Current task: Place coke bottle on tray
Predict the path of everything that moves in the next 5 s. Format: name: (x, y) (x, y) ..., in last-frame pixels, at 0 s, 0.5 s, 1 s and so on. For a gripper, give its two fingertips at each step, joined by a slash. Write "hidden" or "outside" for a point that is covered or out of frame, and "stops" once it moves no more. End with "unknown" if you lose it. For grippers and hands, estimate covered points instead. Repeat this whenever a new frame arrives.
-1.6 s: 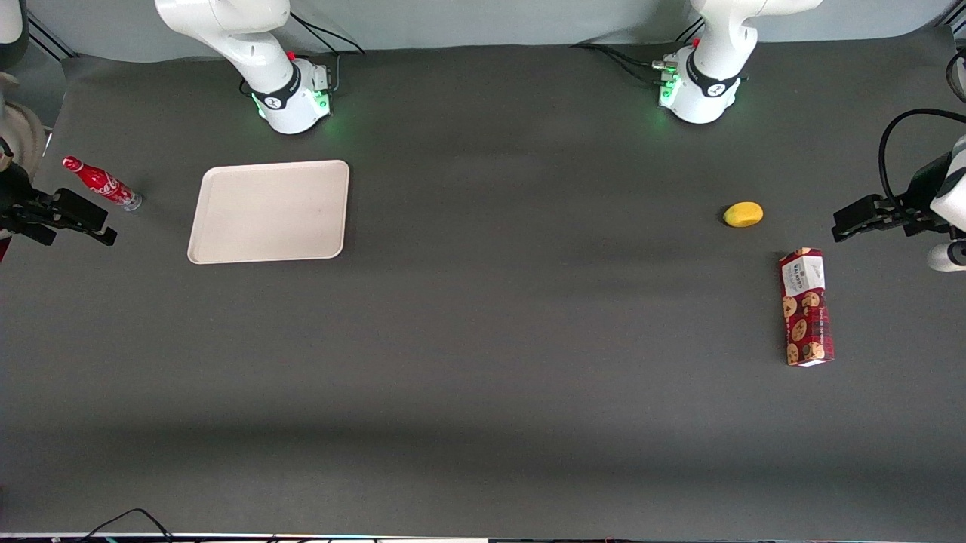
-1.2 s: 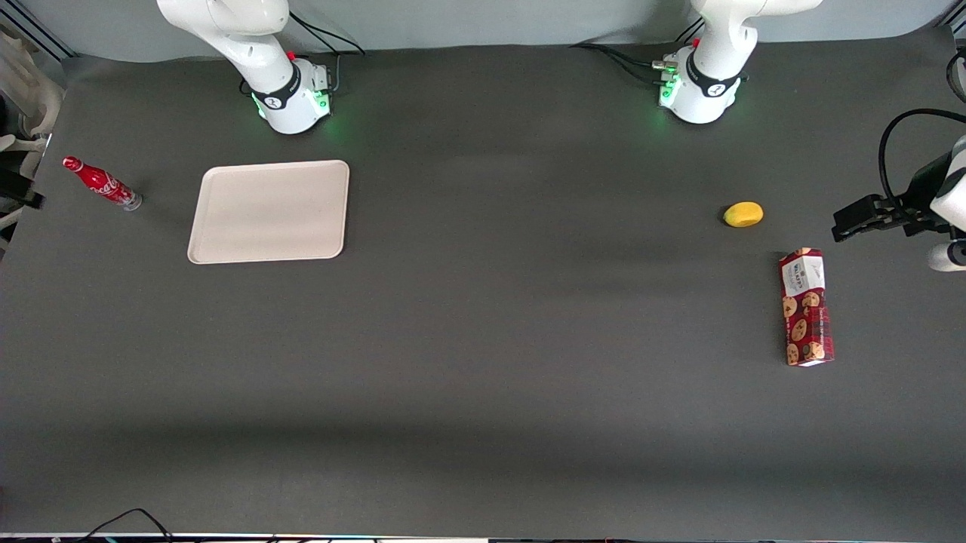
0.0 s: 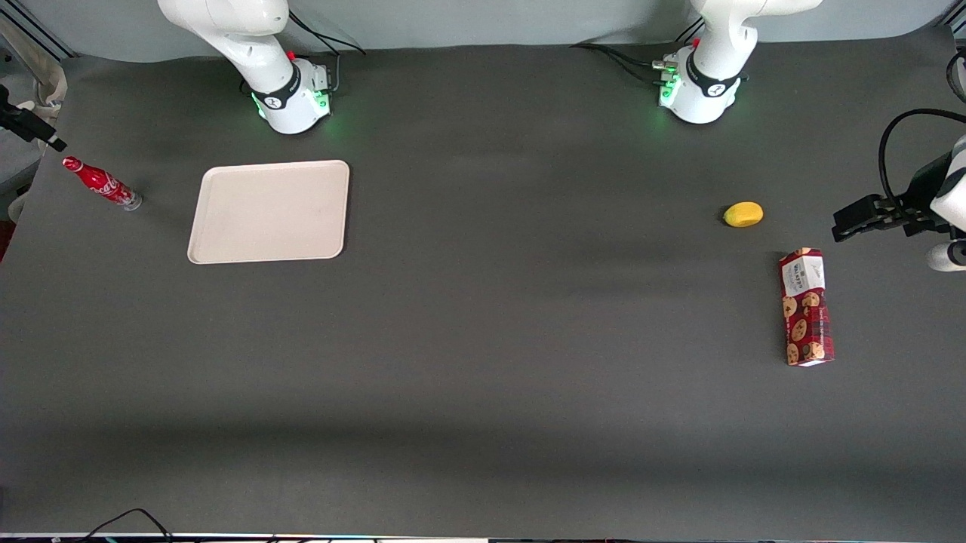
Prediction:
gripper: (34, 140)/(63, 149) (49, 151)/(80, 162) (57, 154)/(88, 165) (63, 155)/(93, 166) (71, 159)/(92, 167) (84, 167)/(84, 167) (80, 168)/(90, 171) (3, 132)/(35, 141) outside outside outside/(23, 118)

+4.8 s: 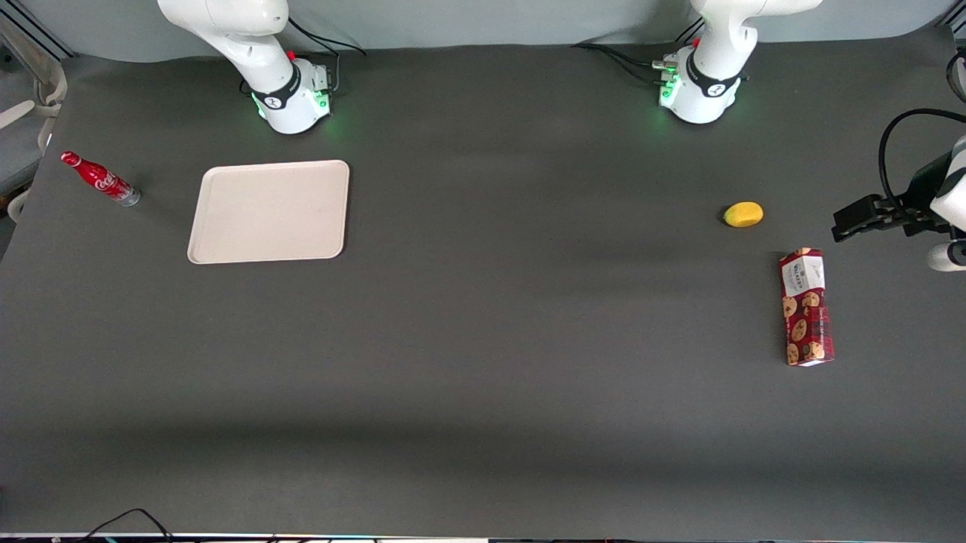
red coke bottle: (104, 180) (104, 180) (104, 180) (104, 180) (104, 180) (104, 180) (104, 180) (103, 180) (82, 178) (23, 173) (62, 193)
gripper: outside (46, 131)/(72, 139) (50, 144)/(79, 154) (60, 150)/(89, 161) (62, 154)/(91, 165) (64, 157)/(91, 169) (68, 158)/(93, 169) (78, 163)/(87, 168) (59, 161)/(69, 165) outside (13, 172)/(25, 177)

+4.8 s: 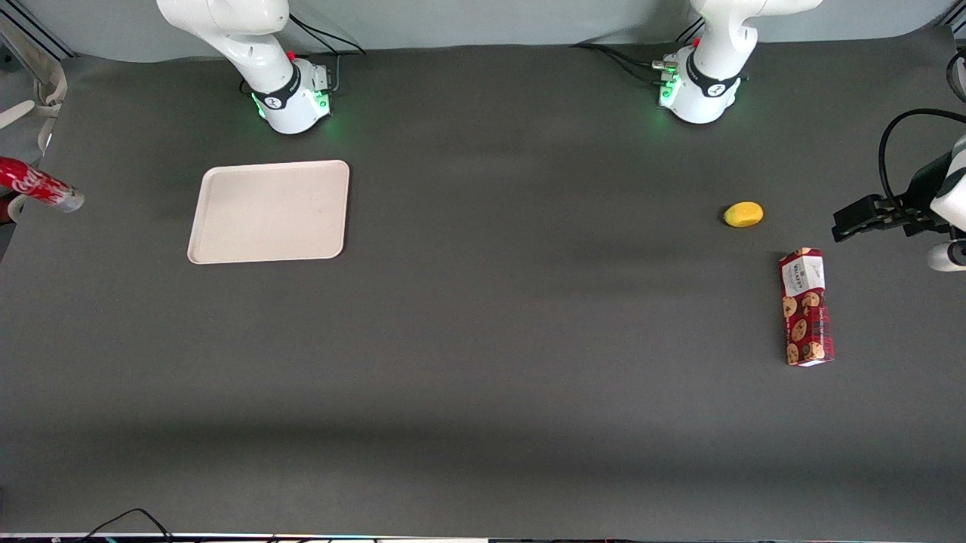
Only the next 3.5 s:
red coke bottle: (33, 183) (124, 217) (181, 230) (198, 232) stops
gripper: outside (88, 200)/(101, 205) (161, 216)/(172, 222) (177, 218)/(188, 224) (173, 219)/(188, 225) (140, 212)/(175, 228) (59, 197)/(106, 213) (56, 243)/(105, 254)

